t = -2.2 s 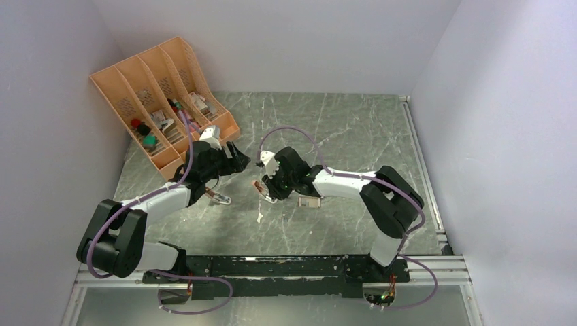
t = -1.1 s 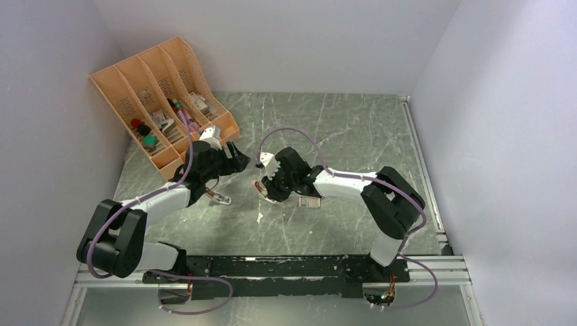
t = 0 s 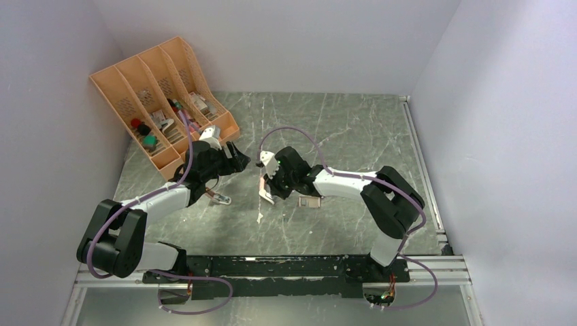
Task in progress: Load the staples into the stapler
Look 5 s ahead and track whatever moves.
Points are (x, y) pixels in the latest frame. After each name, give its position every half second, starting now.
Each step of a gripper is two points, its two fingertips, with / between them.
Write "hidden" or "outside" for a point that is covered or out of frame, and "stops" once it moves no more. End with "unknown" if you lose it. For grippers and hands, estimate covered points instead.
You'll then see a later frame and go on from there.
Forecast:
silver staple strip: hidden hidden hidden hidden hidden (279, 146) (275, 127) (264, 107) (251, 100) (246, 97) (242, 95)
robot's left gripper: (233, 161)/(249, 159) (233, 161)/(249, 159) (233, 161)/(249, 159) (233, 161)/(249, 159) (232, 154)/(247, 152) (231, 133)/(244, 130) (234, 119)/(241, 113) (238, 104)/(243, 99) (239, 97)/(243, 98) stops
robot's right gripper: (271, 193)/(271, 192) (273, 190)/(273, 190) (276, 184)/(276, 184) (283, 180)/(283, 180) (291, 167)/(291, 167) (286, 157)/(286, 157) (278, 127)/(278, 127) (264, 106)/(264, 106) (250, 99)/(250, 99) (244, 101)/(244, 101) (242, 98)/(242, 98)

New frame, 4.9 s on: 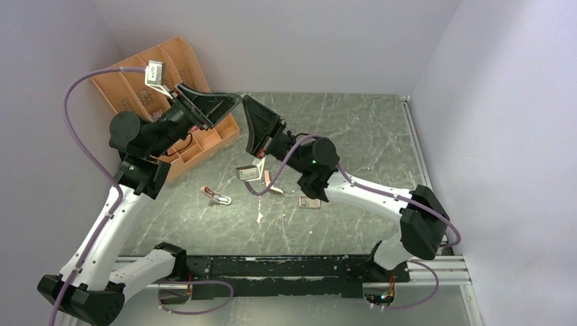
silver staple strip: (243, 95) (242, 95) (241, 95) (241, 95) (240, 95) (250, 114) (277, 168) (296, 219) (297, 233) stops
robot's left gripper: (239, 96)/(241, 97) (239, 96)/(241, 96) (240, 96)/(241, 96) (240, 96)/(240, 96) (240, 95)/(240, 95) (237, 95)/(238, 96) (275, 166)/(275, 169) (295, 220)/(295, 223) (299, 235)/(299, 237) stops
robot's right gripper: (242, 98)/(242, 98) (241, 98)/(241, 98) (241, 99)/(241, 99) (241, 99)/(241, 99) (240, 99)/(245, 99) (268, 110)/(282, 101) (321, 124)/(337, 118) (320, 144)/(335, 138) (321, 149)/(336, 143) (318, 151)/(333, 145) (316, 153)/(331, 146)

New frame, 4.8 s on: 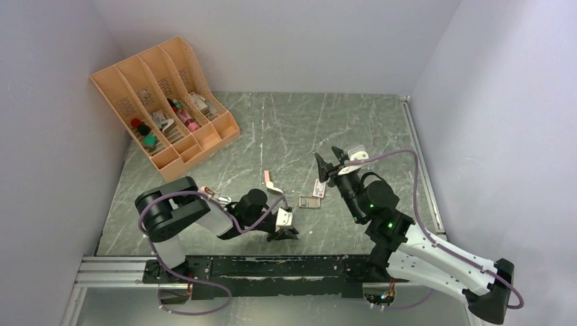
robot's left gripper: (299, 236)/(298, 239) (299, 234)/(298, 242) (298, 211)/(298, 226) (247, 157)/(263, 172) (244, 158)/(260, 173) (247, 160)/(263, 176) (248, 161)/(263, 176) (248, 160)/(263, 176) (247, 160)/(262, 176) (221, 147)/(241, 158) (200, 145)/(222, 151)
robot's right gripper: (316, 152)/(331, 146) (316, 153)/(332, 146) (316, 155)/(332, 149) (294, 162)/(307, 157) (275, 179)/(284, 175) (273, 184)/(279, 180) (272, 185)/(278, 182) (272, 189)/(276, 186) (268, 190)/(271, 188) (271, 193)/(274, 189) (275, 195)/(277, 191)

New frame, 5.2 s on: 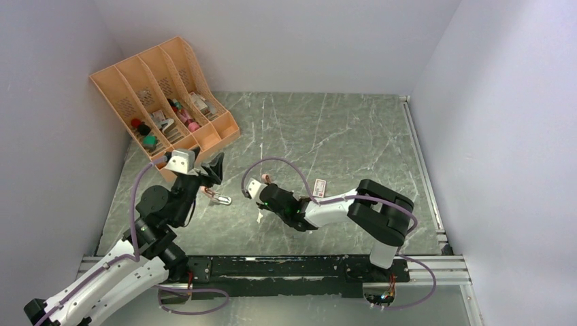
small pink and white stapler: (270, 184) hidden (272, 188) (272, 188) (271, 186) (267, 184) (261, 184) (255, 184) stops
robot's left gripper: (200, 146)/(222, 151) (200, 148)/(222, 152) (202, 147)/(224, 151) (204, 148)/(227, 151) (204, 147)/(227, 151) (203, 147)/(227, 151) (202, 146)/(228, 151) (211, 144)/(236, 151) (214, 145)/(239, 153) (207, 143)/(233, 151) (206, 143)/(232, 151)
robot's right gripper: (273, 197)/(276, 191) (268, 200)/(274, 190) (282, 186)/(292, 174) (275, 197)/(282, 183) (272, 194)/(276, 184) (258, 190)/(261, 184) (250, 193)/(257, 182) (279, 207)/(284, 196) (280, 198)/(284, 186) (300, 237)/(299, 224) (296, 240)/(294, 229)

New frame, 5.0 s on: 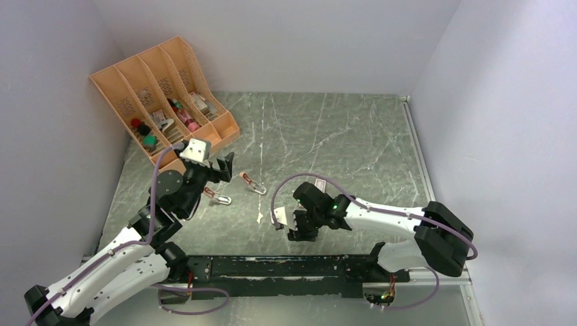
robot's right gripper: (296, 240)/(294, 229) (296, 242)/(295, 235) (294, 239)/(294, 236) (283, 230)/(283, 227) (266, 221)/(266, 218) (266, 223)/(269, 211) (269, 224)/(273, 211) (269, 229)/(272, 216) (271, 226)/(273, 216) stops

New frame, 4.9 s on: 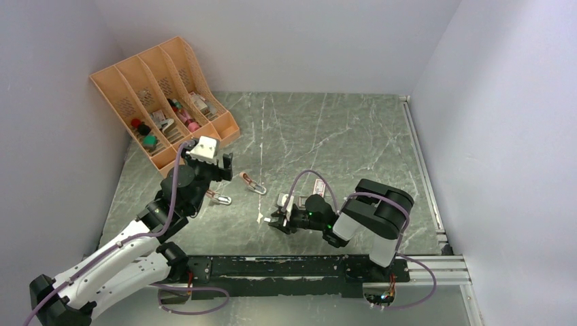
silver staple strip: (267, 219) (267, 219) (267, 219) (267, 216) (269, 202) (266, 191) (262, 184) (259, 187) stops
robot's left gripper: (205, 145)/(231, 152) (206, 145)/(231, 152) (206, 145)/(231, 152) (206, 145)/(232, 152) (215, 149)/(238, 152) (220, 156)/(237, 154) (228, 163)/(243, 162) stops
robot's right gripper: (269, 223)/(271, 215) (268, 221)/(269, 215) (268, 219)/(268, 217) (269, 219)/(269, 217) (270, 204)/(271, 201) (263, 184)/(264, 182) (261, 182)/(263, 180) (260, 185)/(261, 183) stops

